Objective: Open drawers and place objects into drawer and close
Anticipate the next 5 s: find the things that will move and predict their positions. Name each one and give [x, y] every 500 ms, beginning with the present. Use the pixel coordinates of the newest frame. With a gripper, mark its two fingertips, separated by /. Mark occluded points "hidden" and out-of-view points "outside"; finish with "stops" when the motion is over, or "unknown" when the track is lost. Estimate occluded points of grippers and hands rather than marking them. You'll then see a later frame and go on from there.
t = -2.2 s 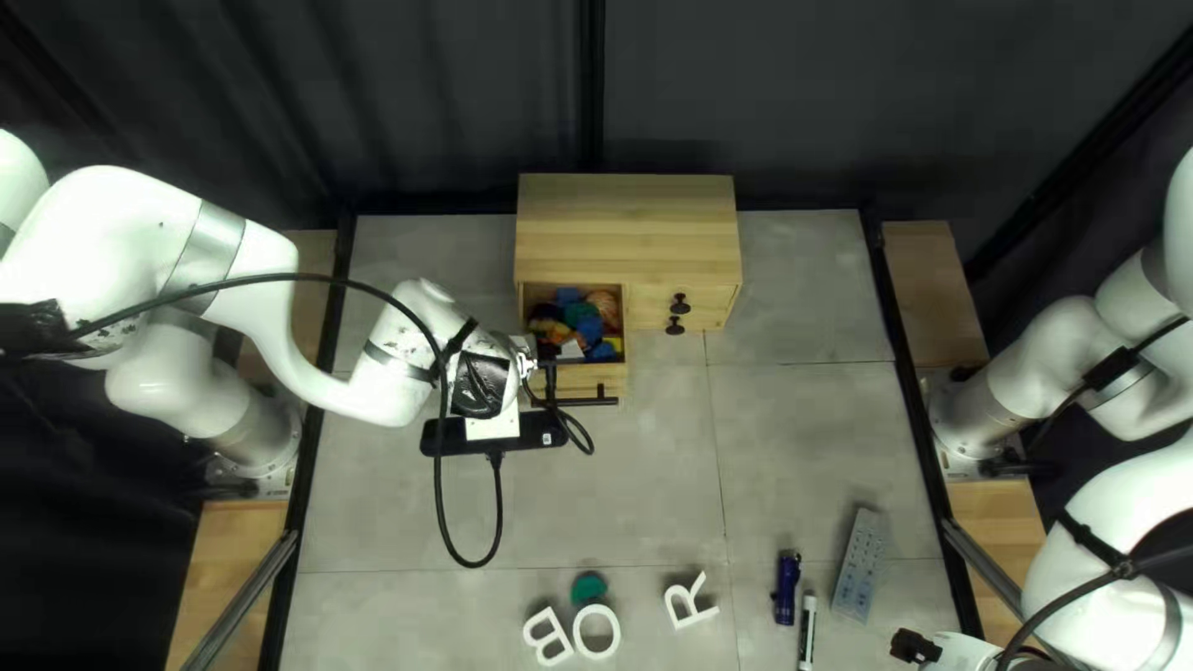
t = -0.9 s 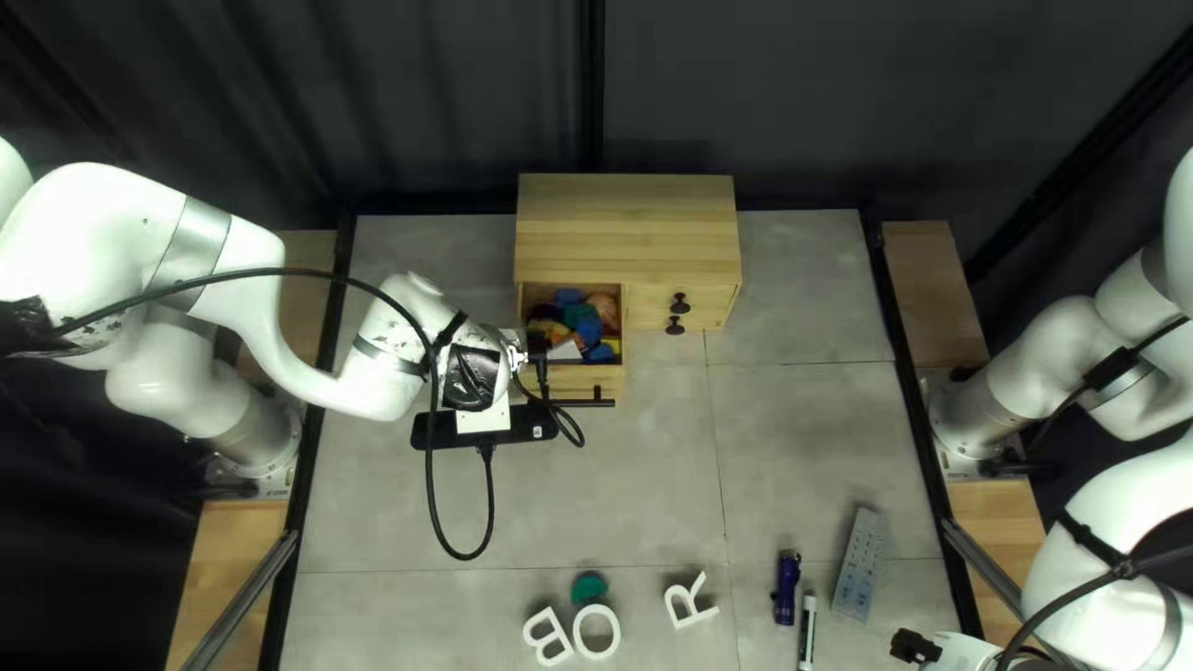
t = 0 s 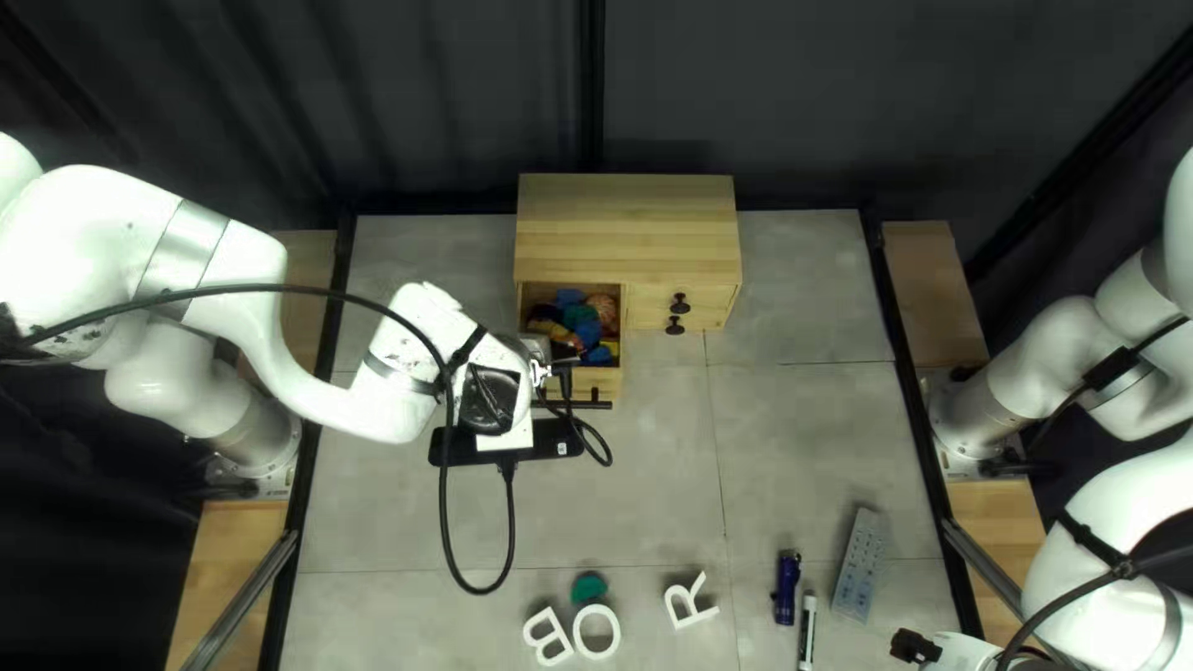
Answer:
left gripper: [554, 341]/[485, 343] [577, 393]/[503, 395] [613, 429]/[537, 429] [608, 404]/[533, 404] [604, 396]/[531, 397] [601, 387]/[528, 389] [599, 381]/[526, 383] [603, 378]/[530, 379] [607, 374]/[534, 376] stops

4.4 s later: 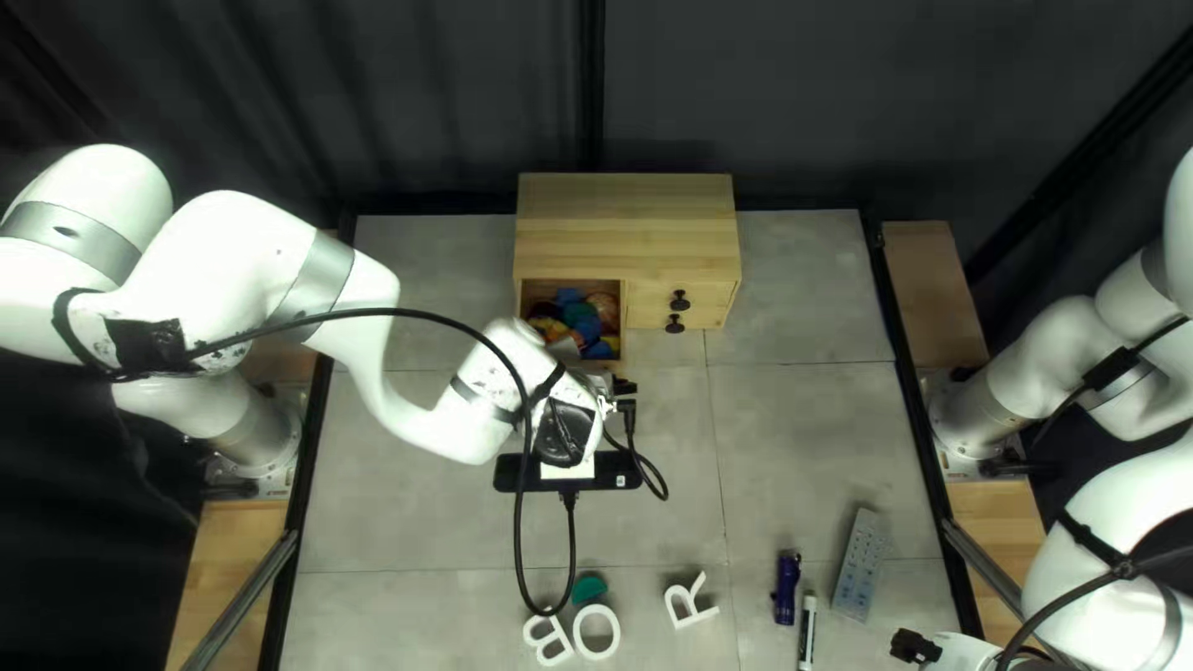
wooden drawer with black bar handle: [569, 334] [569, 329] [570, 325] [570, 319] [570, 312] [570, 305] [570, 300] [570, 296] stops
small white-grey block: [559, 345] [561, 341] [563, 336] [563, 330] [563, 323] [563, 316] [562, 310] [561, 306] stops
left gripper: [610, 373]/[537, 375] [609, 367]/[536, 369] [608, 361]/[535, 363] [608, 355]/[535, 356] [608, 347]/[535, 349] [608, 338]/[535, 342] [608, 333]/[535, 336] [607, 328]/[534, 332] [601, 327]/[528, 331] [594, 322]/[521, 324] [592, 321]/[519, 323]

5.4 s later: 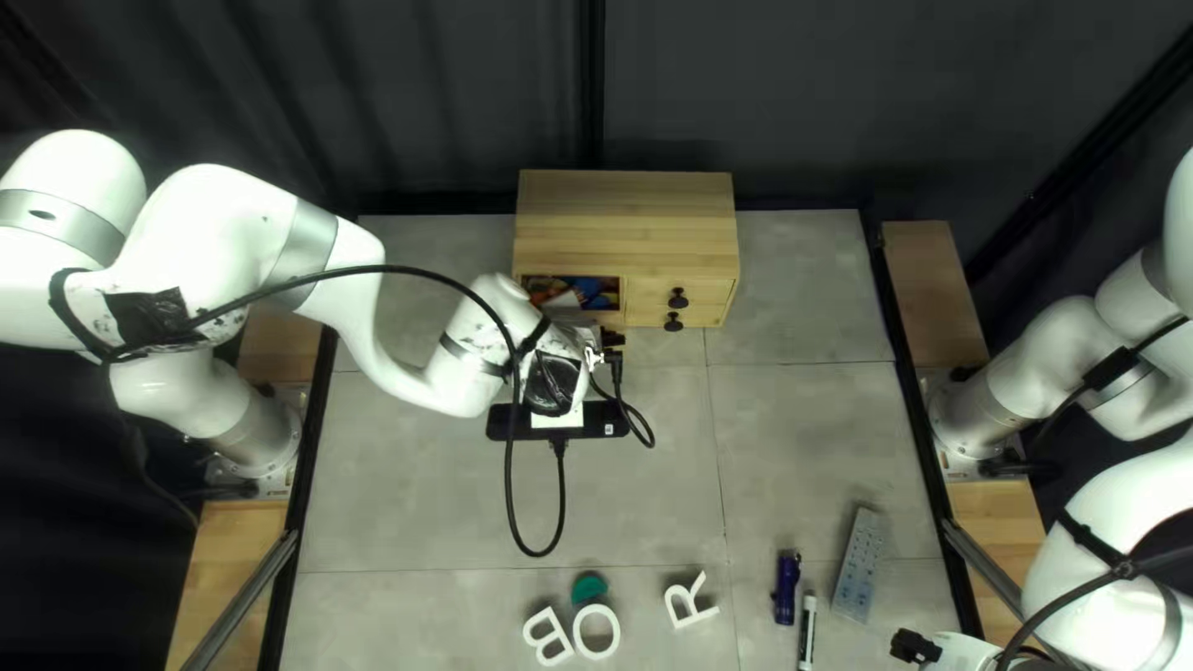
wooden drawer with black bar handle: [570, 289] [570, 289] [570, 285] [570, 278] [570, 270] [570, 262] stops
left gripper: [598, 322]/[526, 324] [598, 321]/[526, 323] [600, 317]/[527, 320] [598, 307]/[525, 312] [595, 300]/[523, 305] [596, 292]/[524, 298] [599, 285]/[526, 293] [599, 306]/[526, 314] [590, 366]/[517, 372] [550, 468]/[475, 476] [503, 505]/[435, 534]

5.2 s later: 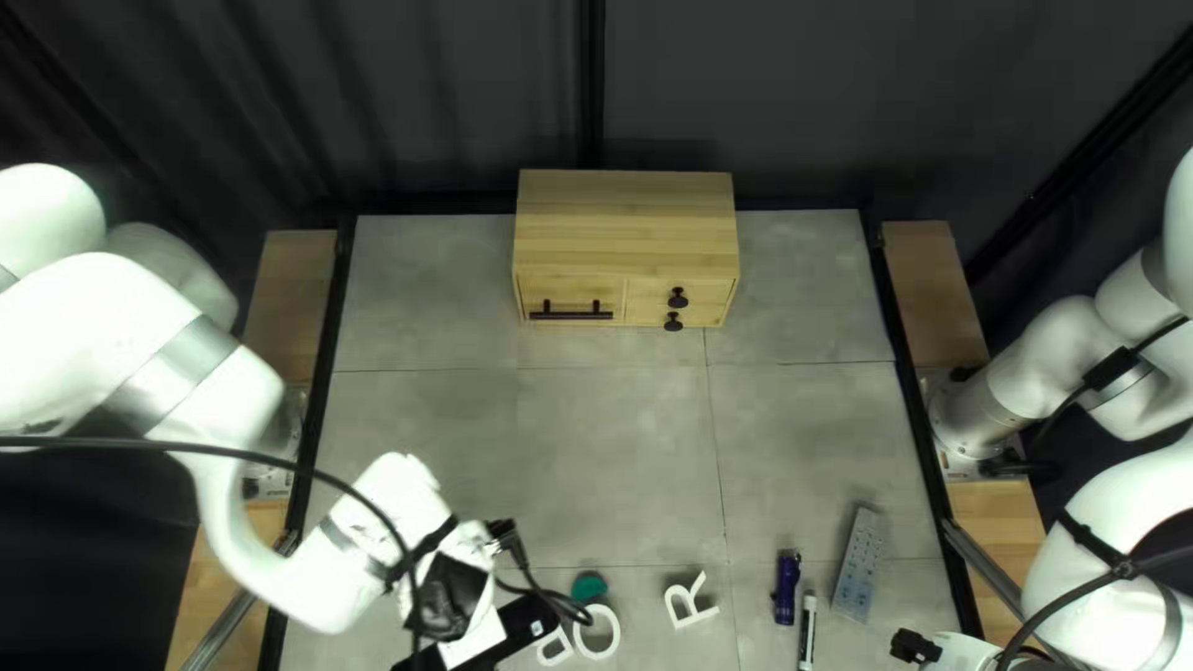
left gripper: [485, 520]/[419, 557] [449, 567]/[382, 604] [448, 571]/[380, 609] [436, 585]/[369, 622] [422, 599]/[355, 637] [406, 612]/[339, 649] [390, 624]/[323, 662] stops
right gripper: [898, 636]/[969, 665] [898, 636]/[969, 665] [898, 636]/[969, 665] [898, 636]/[969, 665] [898, 636]/[969, 665] [898, 636]/[969, 665] [898, 636]/[969, 665] [845, 569]/[917, 591] [781, 489]/[854, 503] [717, 409]/[792, 415] [672, 365]/[746, 368]

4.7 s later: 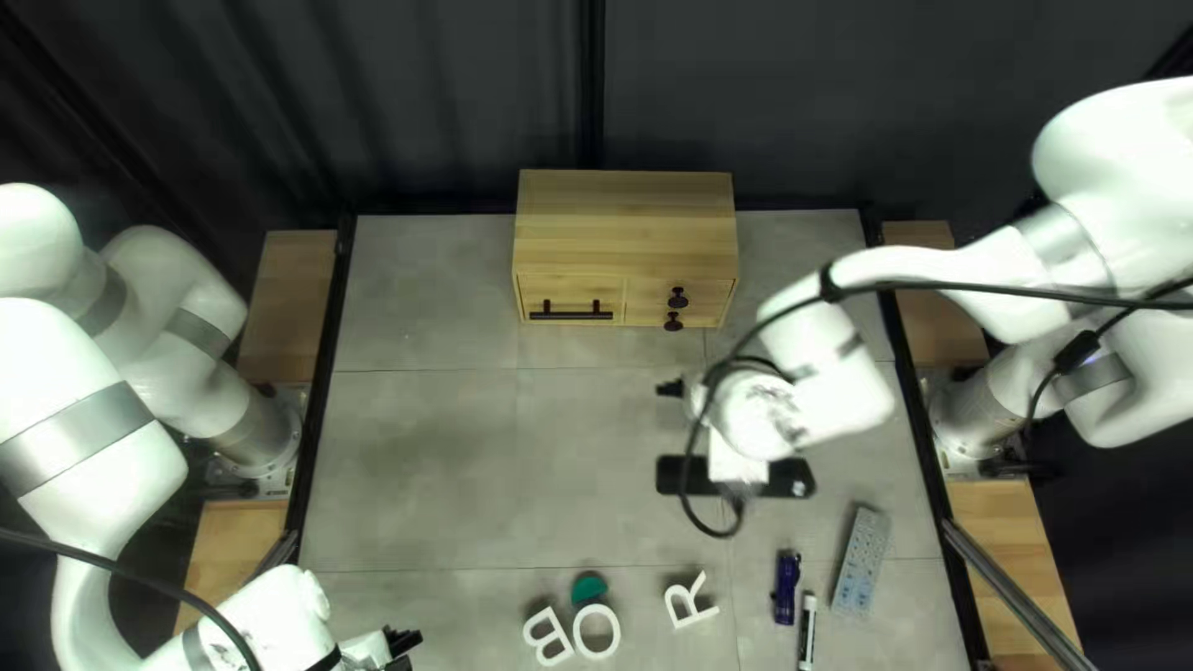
right gripper: [682, 376]/[757, 380] [663, 355]/[737, 359] [648, 333]/[721, 337] [644, 312]/[717, 316] [640, 309]/[712, 313] [642, 308]/[711, 312] [645, 307]/[709, 310] [651, 306]/[704, 309] [666, 308]/[688, 310] [669, 313]/[682, 315] [671, 320]/[684, 322]

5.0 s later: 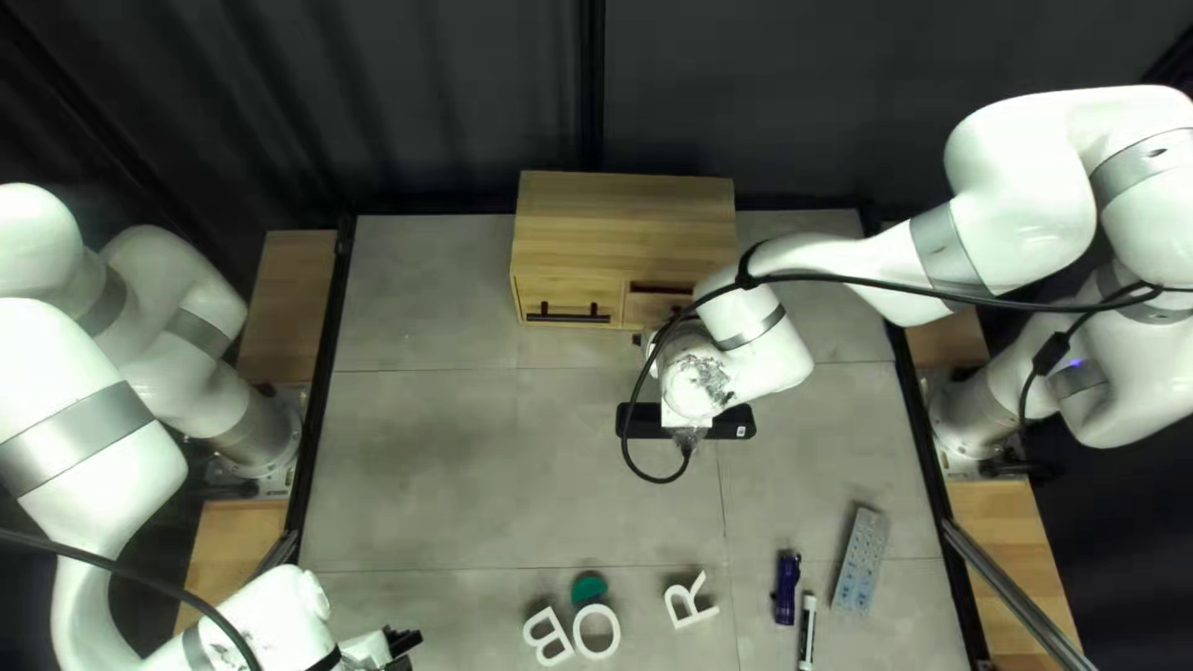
small wooden drawer with black knob: [678, 265] [678, 271] [678, 280] [678, 285] [677, 295] [674, 299] stops
right gripper: [671, 321]/[684, 322] [671, 327]/[684, 328] [669, 337]/[682, 339] [667, 343]/[680, 345] [664, 352]/[677, 354] [653, 363]/[681, 366] [642, 374]/[686, 377] [632, 368]/[704, 370] [636, 350]/[695, 311] [630, 372]/[678, 323] [625, 386]/[666, 330]

